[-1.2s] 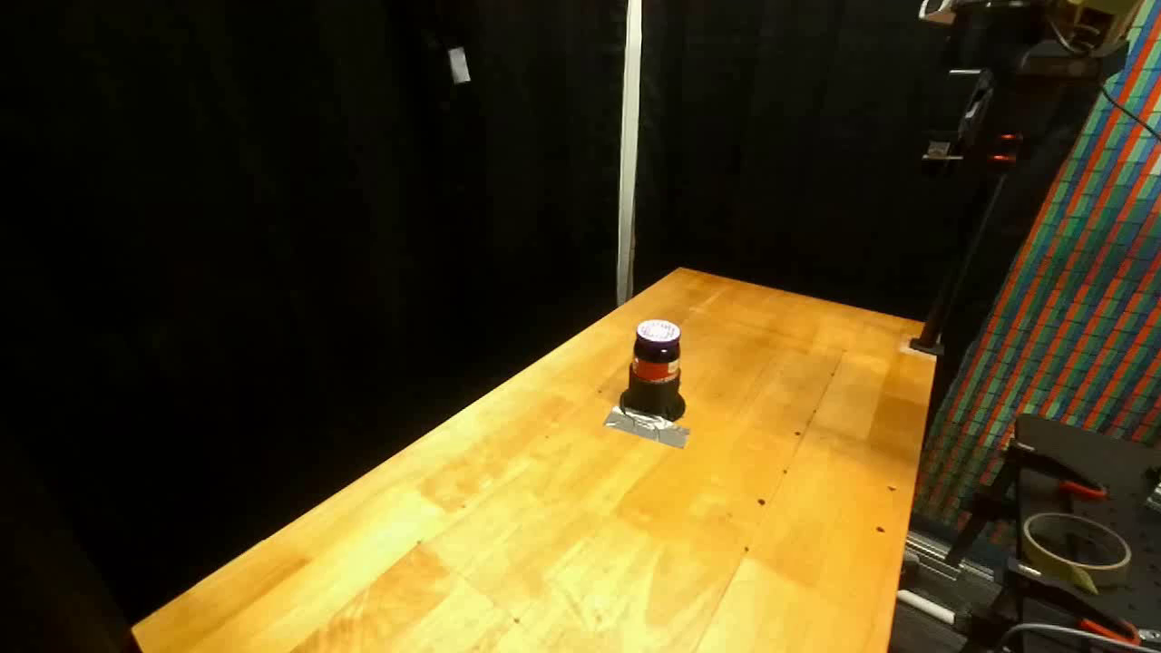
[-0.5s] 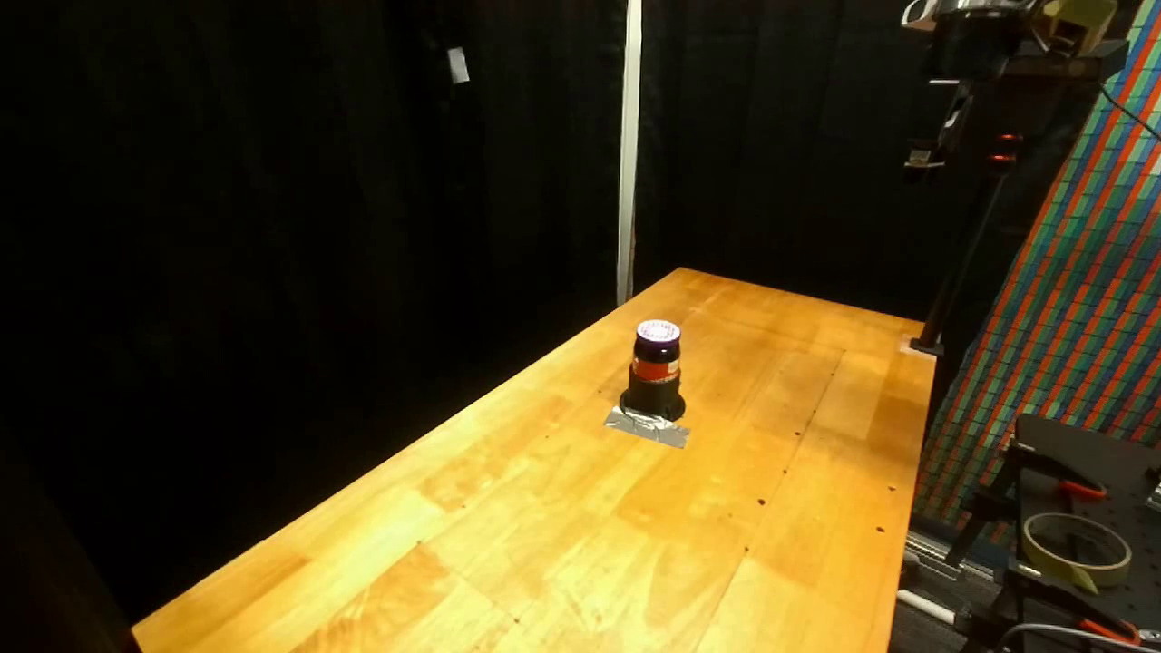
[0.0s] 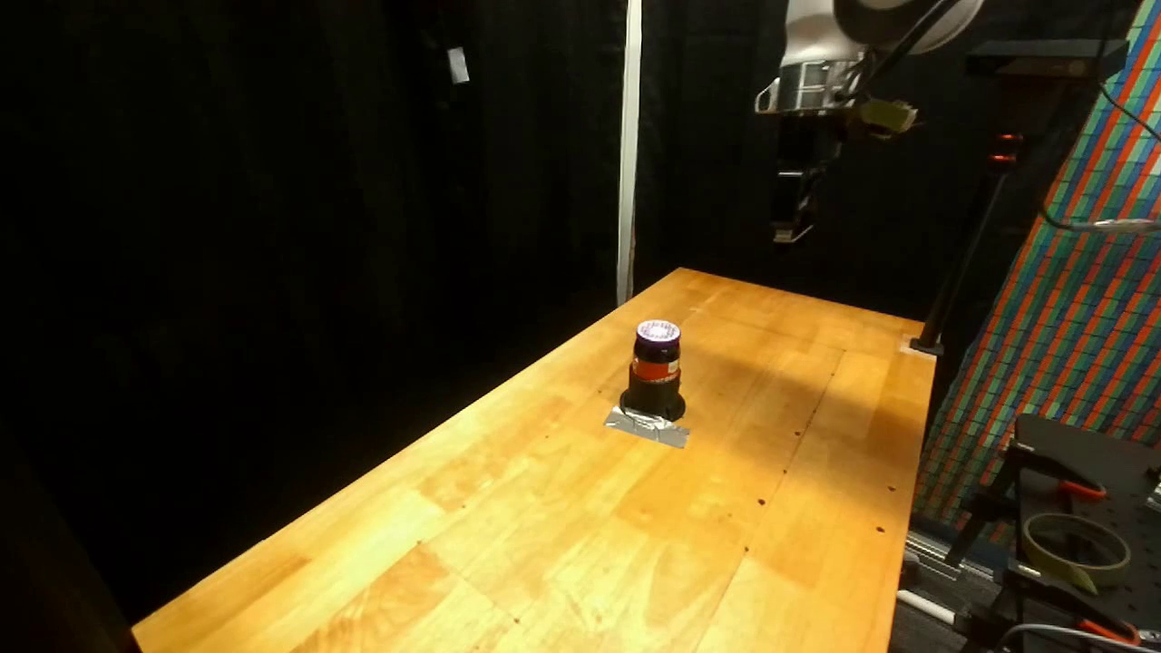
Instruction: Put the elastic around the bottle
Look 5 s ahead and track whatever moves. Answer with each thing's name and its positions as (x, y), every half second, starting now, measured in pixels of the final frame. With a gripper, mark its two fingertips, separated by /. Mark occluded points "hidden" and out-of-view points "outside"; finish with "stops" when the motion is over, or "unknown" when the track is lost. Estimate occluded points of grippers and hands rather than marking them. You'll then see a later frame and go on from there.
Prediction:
thin elastic band: (791, 229) (684, 291) (653, 310) (641, 324) (639, 335) (660, 339) (687, 344) (681, 346) (681, 343) (683, 338) (686, 334)
gripper: (800, 243)/(784, 257) (696, 292)/(678, 309) (657, 317)/(637, 334) (655, 324)/(635, 340) (649, 338)/(630, 356) (673, 334)/(658, 360) (699, 337)/(690, 364) (692, 340)/(685, 364) (688, 357)/(686, 365) (717, 345)/(715, 351) (726, 321)/(724, 327)

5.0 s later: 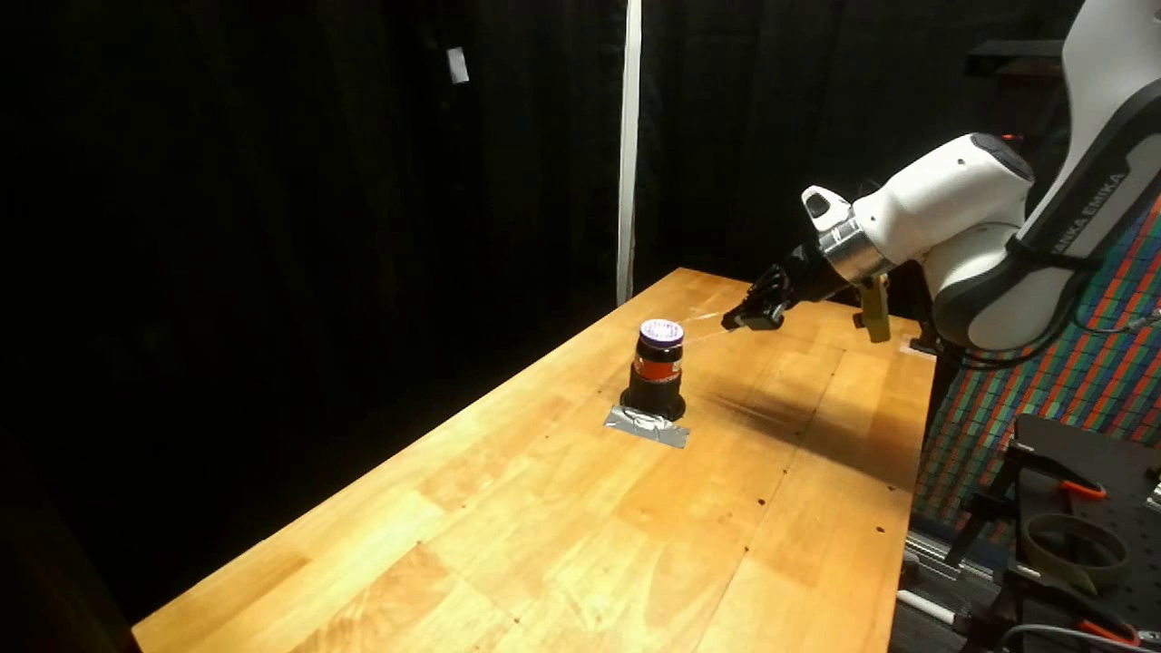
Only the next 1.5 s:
thin elastic band: (686, 334) (672, 341) (658, 349) (657, 350)
gripper: (726, 321)/(724, 327) (728, 351)/(727, 357) (711, 329)/(709, 335) (755, 313)/(744, 340)

